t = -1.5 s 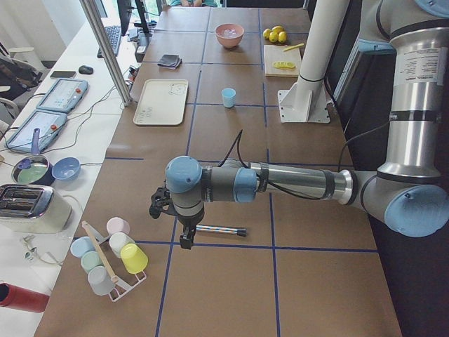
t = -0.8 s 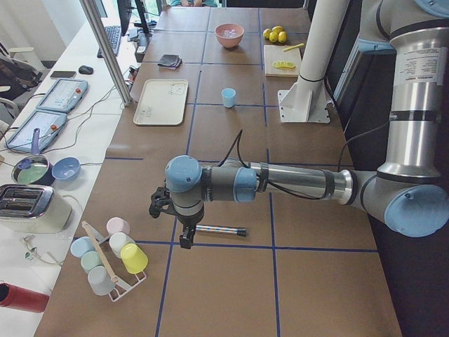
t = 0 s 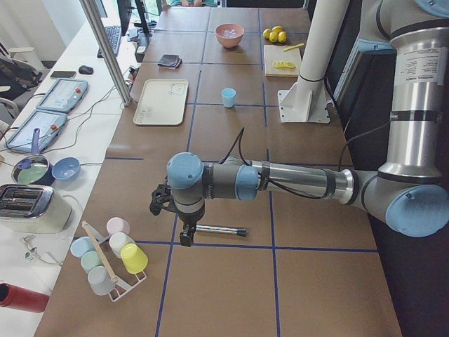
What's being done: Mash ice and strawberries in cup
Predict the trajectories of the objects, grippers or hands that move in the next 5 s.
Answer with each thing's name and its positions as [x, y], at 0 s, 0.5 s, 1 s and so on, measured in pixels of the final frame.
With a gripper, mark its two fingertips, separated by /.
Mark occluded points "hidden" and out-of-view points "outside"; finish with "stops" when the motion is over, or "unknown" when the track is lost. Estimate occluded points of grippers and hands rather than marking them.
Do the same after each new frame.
robot's right gripper: [219, 7]/[218, 2] [221, 12]/[221, 7] [228, 16]/[227, 10] [232, 21]/[231, 17] [235, 28]/[234, 24] [236, 31]/[235, 27] [236, 34]/[235, 29] stops

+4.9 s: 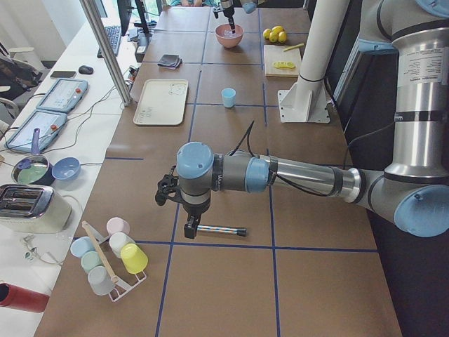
robot's left gripper: [193, 234]/[201, 209] [194, 234]/[202, 209] [196, 234]/[204, 209] [198, 235]/[206, 209] [200, 236]/[207, 211] stops
robot's right gripper: [235, 34]/[234, 31] [234, 33]/[234, 31] [235, 22]/[234, 20] [223, 17]/[222, 15] [212, 31]/[212, 29] [215, 55]/[215, 53] [227, 73]/[228, 70] [230, 86]/[231, 84] [229, 90]/[229, 87] stops

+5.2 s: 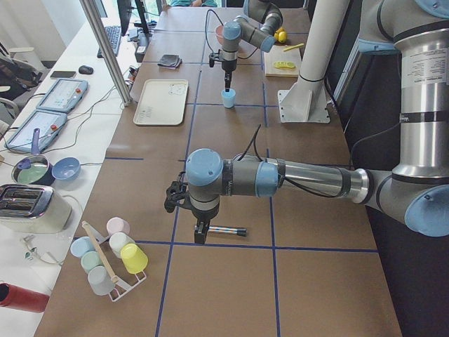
robot's left gripper: [202, 239]/[209, 213] [202, 238]/[209, 213] [203, 238]/[209, 212] [207, 235]/[213, 210] [207, 233]/[213, 208] [206, 232]/[213, 207] stops
robot's right gripper: [229, 92]/[229, 87] [228, 92]/[229, 83] [224, 81]/[225, 73] [223, 56]/[224, 48] [226, 37]/[225, 30] [227, 27]/[227, 22] [228, 29]/[229, 23] [230, 35]/[231, 28] [231, 38]/[233, 31] [231, 38]/[232, 34] [231, 39]/[231, 35]

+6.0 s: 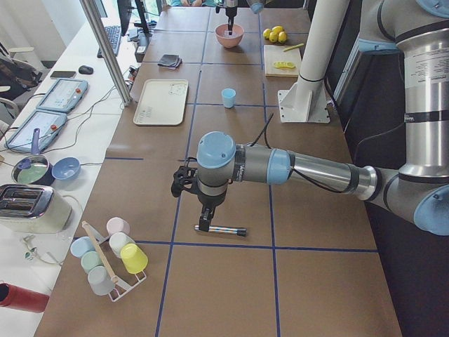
robot's right gripper: [231, 36]/[232, 35] [234, 28]/[234, 26] [224, 32]/[224, 30] [220, 47]/[220, 45] [221, 72]/[221, 69] [225, 88]/[225, 85] [228, 92]/[228, 89] [229, 94]/[229, 89] [228, 95]/[230, 84] [226, 89]/[228, 79] [225, 61]/[226, 53]

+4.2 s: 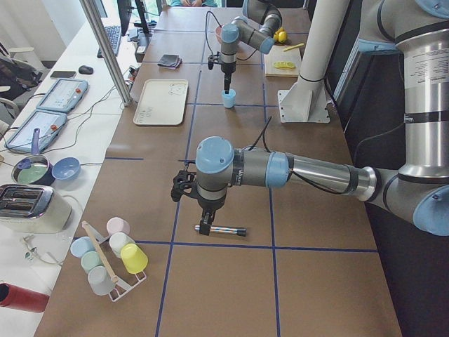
robot's right gripper: [228, 94]/[229, 84] [224, 79]/[226, 70] [226, 50]/[227, 43] [227, 34]/[228, 27] [224, 28]/[226, 22] [223, 28]/[225, 21] [223, 31]/[226, 24] [223, 33]/[226, 26] [225, 36]/[227, 29] stops

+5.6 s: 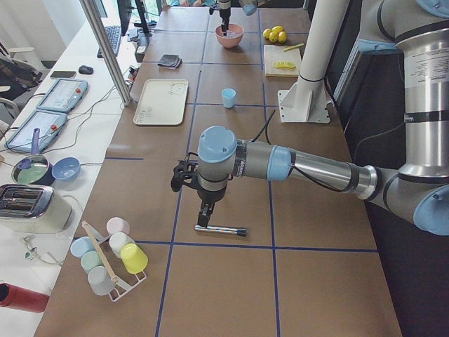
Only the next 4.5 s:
robot's right gripper: [226, 37]/[228, 32] [227, 36]/[227, 34] [225, 31]/[226, 29] [221, 29]/[221, 27] [219, 43]/[219, 41] [221, 58]/[221, 56] [223, 76]/[223, 73] [223, 87]/[224, 85] [227, 91]/[227, 88] [228, 92]/[228, 89]

